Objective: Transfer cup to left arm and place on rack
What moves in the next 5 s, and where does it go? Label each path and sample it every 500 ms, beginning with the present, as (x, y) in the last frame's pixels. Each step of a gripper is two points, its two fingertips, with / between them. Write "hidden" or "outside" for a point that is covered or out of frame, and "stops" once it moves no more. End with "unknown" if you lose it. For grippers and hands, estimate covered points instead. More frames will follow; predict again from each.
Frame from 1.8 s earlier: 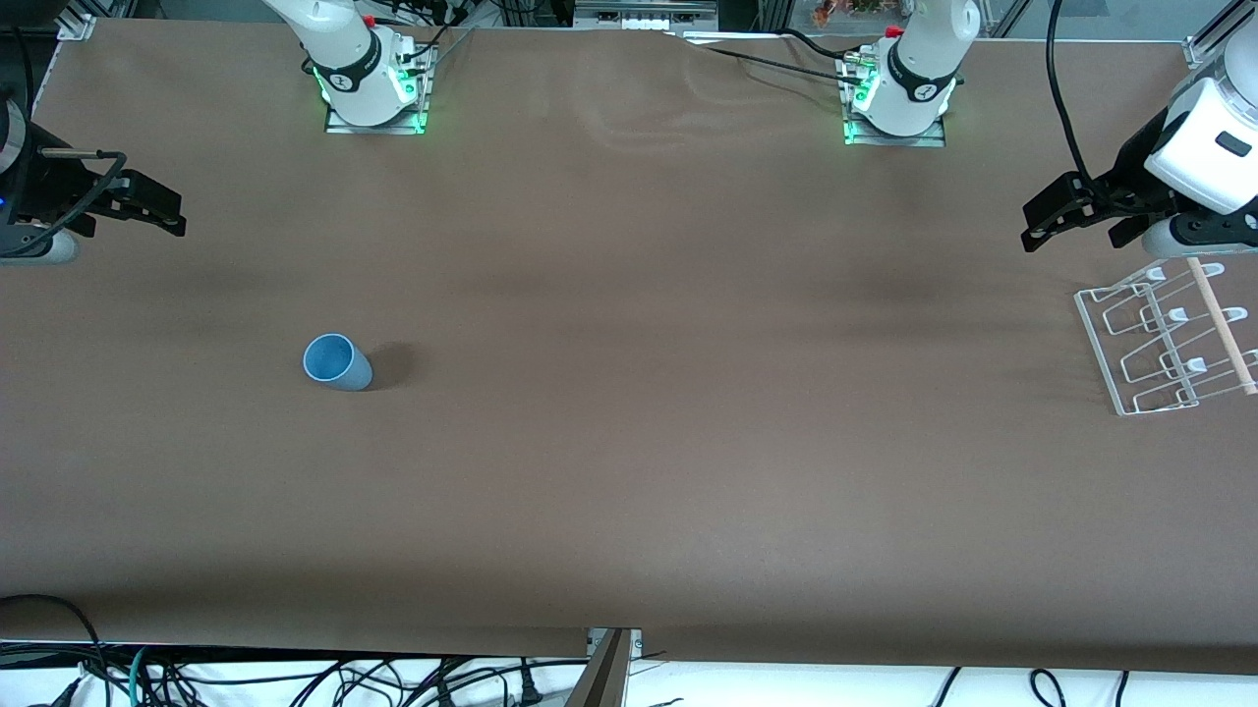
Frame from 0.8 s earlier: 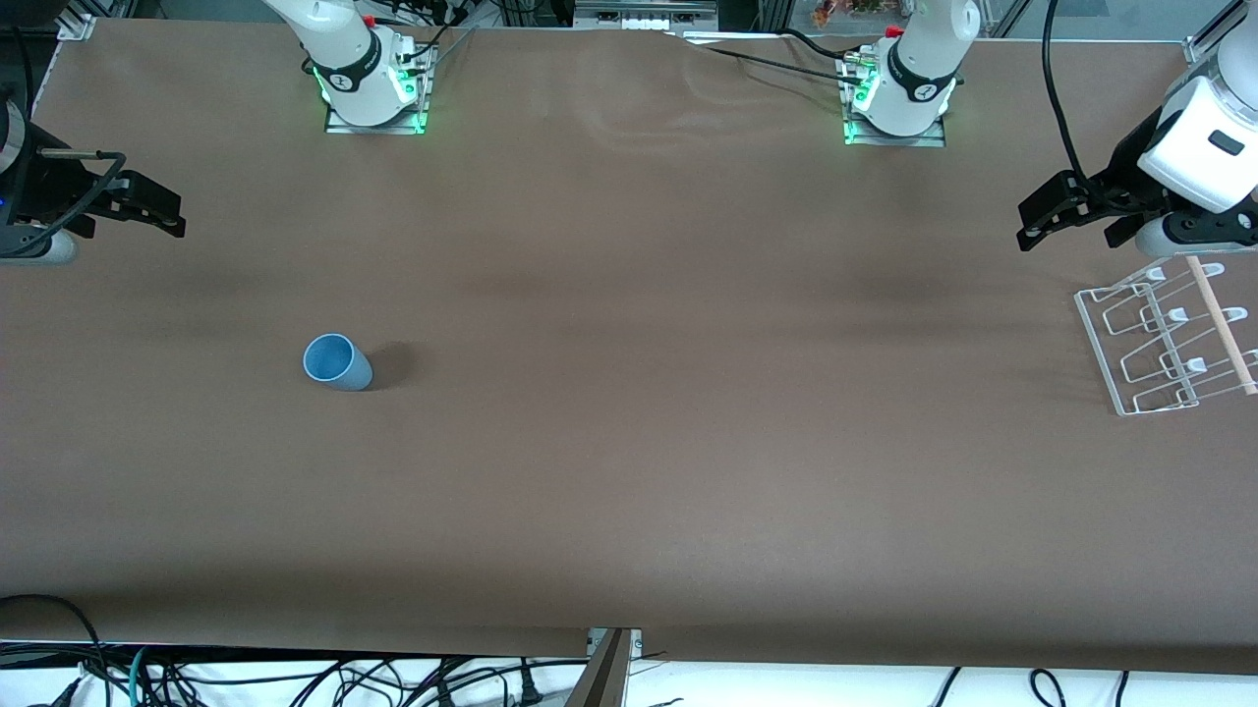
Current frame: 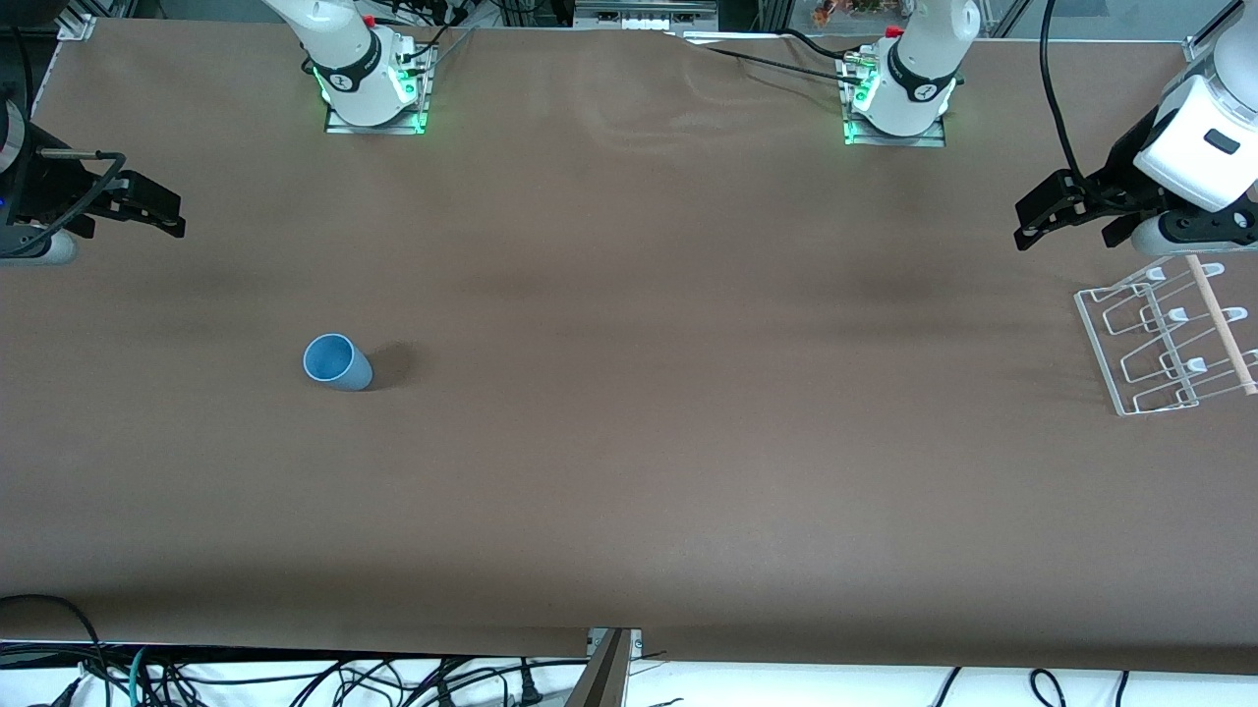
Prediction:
blue plastic cup: (338, 361) (338, 361) (338, 361) (338, 361) (338, 361) (338, 361) (338, 361) (337, 362) (336, 363) (417, 377) (506, 370)
robot's right gripper: (95, 230)/(178, 230) (95, 239)/(177, 239) (116, 290)/(192, 292) (175, 338)/(240, 339) (226, 358)/(285, 357) (260, 359)/(315, 357) (276, 362)/(328, 362) (297, 363)/(321, 362) (313, 365)/(315, 365) (391, 379)/(394, 379) (490, 373)/(492, 372)

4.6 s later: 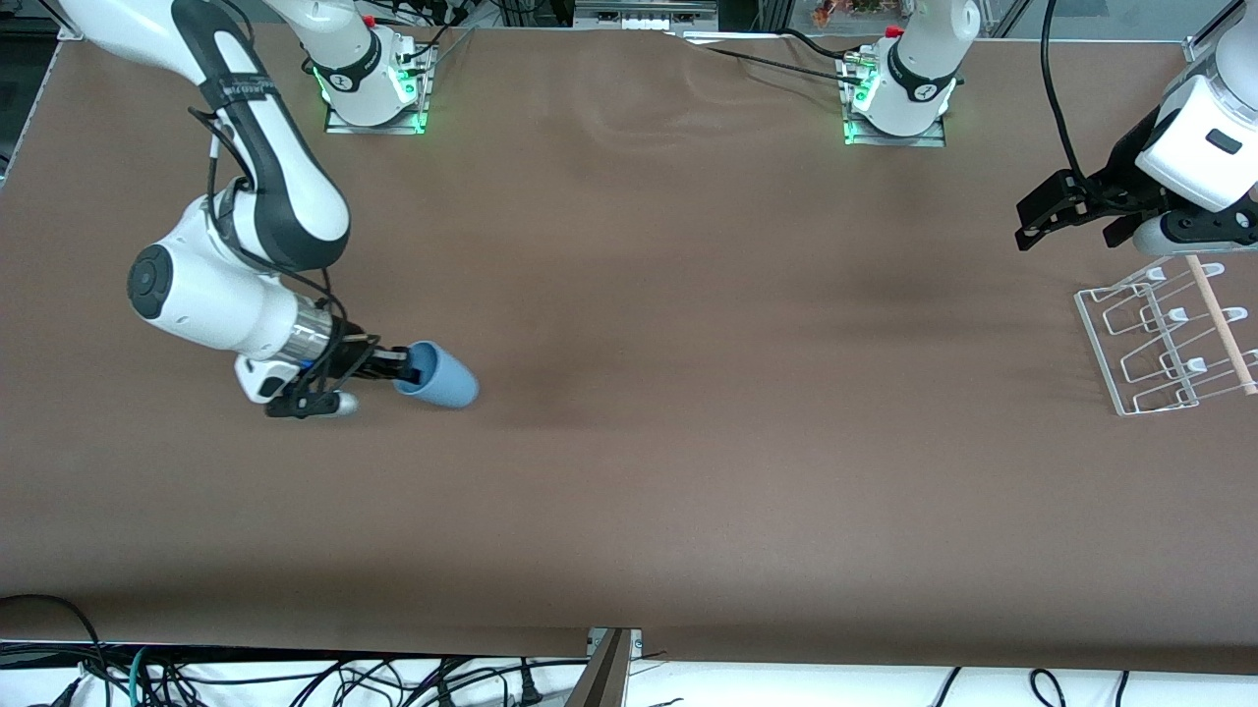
blue plastic cup: (434, 375) (523, 369) (595, 372) (642, 372) (668, 370) (693, 368) (700, 368) (700, 368) (700, 369) (712, 378) (781, 385)
robot's left gripper: (1021, 241)/(1103, 238) (1024, 242)/(1105, 238) (1019, 246)/(1099, 242) (870, 290)/(938, 306) (848, 347)/(892, 407) (807, 368)/(821, 432) (725, 335)/(740, 397) (702, 347)/(720, 408) (703, 359)/(718, 408) (710, 365)/(727, 414) (780, 368)/(802, 417)
robot's right gripper: (412, 378)/(414, 378) (503, 373)/(505, 373) (582, 373)/(584, 373) (624, 375)/(626, 375) (670, 369)/(672, 369) (676, 369)/(678, 369) (674, 370)/(676, 370) (679, 370)/(681, 370) (680, 370)/(682, 370) (672, 373)/(686, 373) (618, 389)/(654, 392)

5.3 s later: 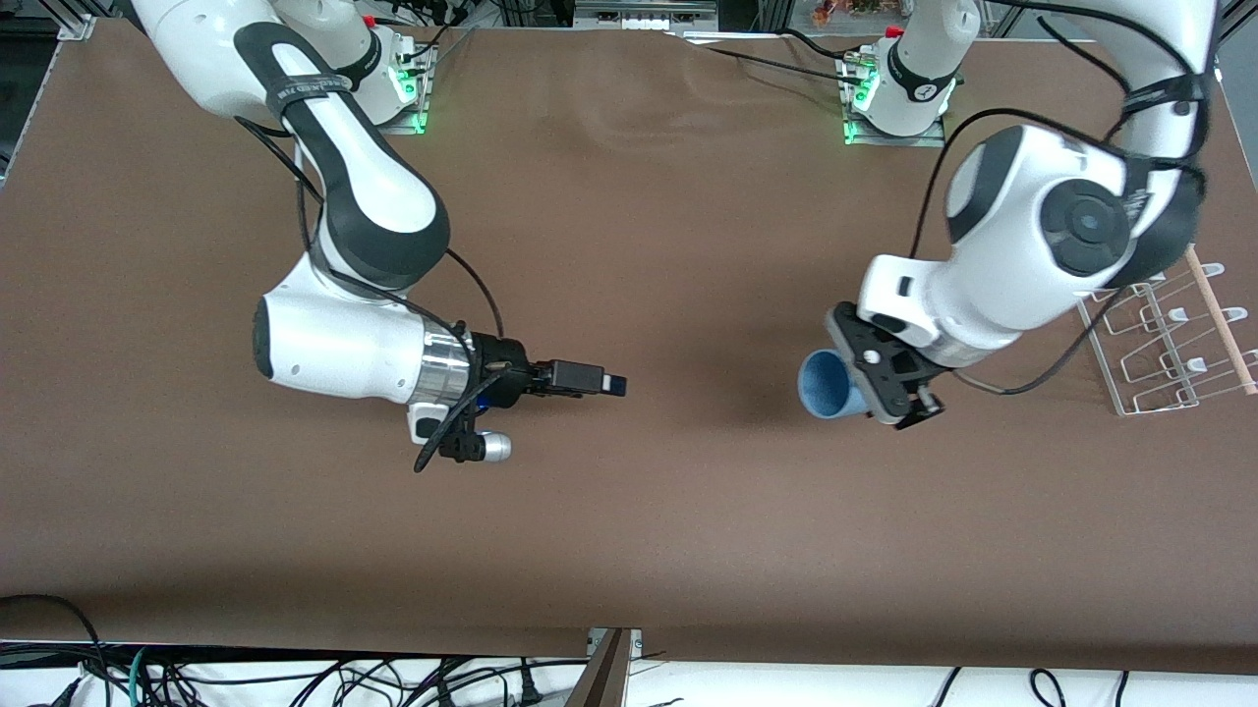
blue plastic cup: (837, 385) (980, 358) (1093, 319) (1147, 289) (1175, 266) (1204, 244) (1199, 247) (1189, 252) (1181, 257) (1178, 259) (1138, 283)
robot's left gripper: (842, 361)/(869, 411) (982, 320)/(1016, 364) (1108, 270)/(1152, 308) (1169, 234)/(1219, 264) (1184, 220)/(1240, 240) (1195, 211)/(1251, 233) (1193, 209)/(1245, 233) (1189, 218)/(1238, 242) (1184, 223)/(1233, 248) (1181, 226)/(1229, 250) (1176, 228)/(1238, 259)
robot's right gripper: (585, 390)/(624, 388) (496, 379)/(544, 372) (331, 357)/(386, 348) (190, 326)/(262, 323) (120, 299)/(198, 300) (80, 247)/(160, 248) stops

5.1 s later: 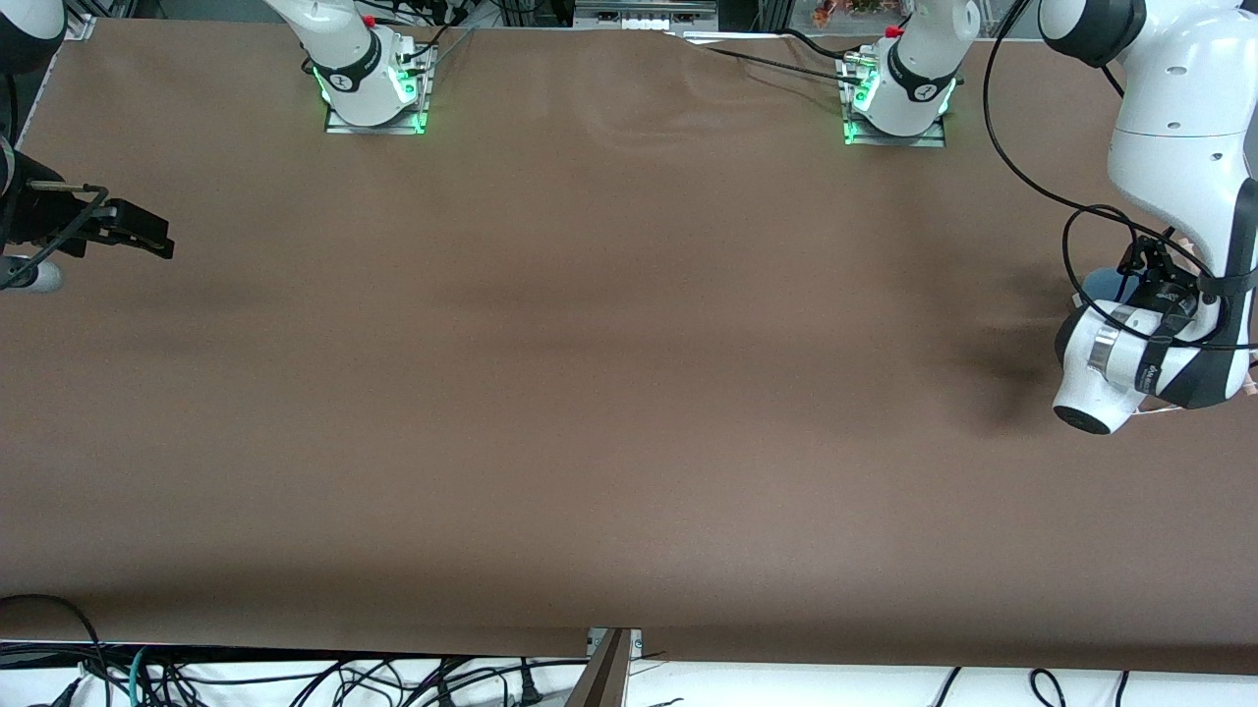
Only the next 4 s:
robot's left gripper: (1177, 228)/(1239, 260) (1194, 244)/outside (1167, 257)/(1255, 289) (1123, 236)/(1211, 269) (1161, 238)/(1253, 265) (1096, 240)/(1179, 247) (1071, 241)/(1150, 241) (1072, 223)/(1150, 222) (1074, 217)/(1153, 216)

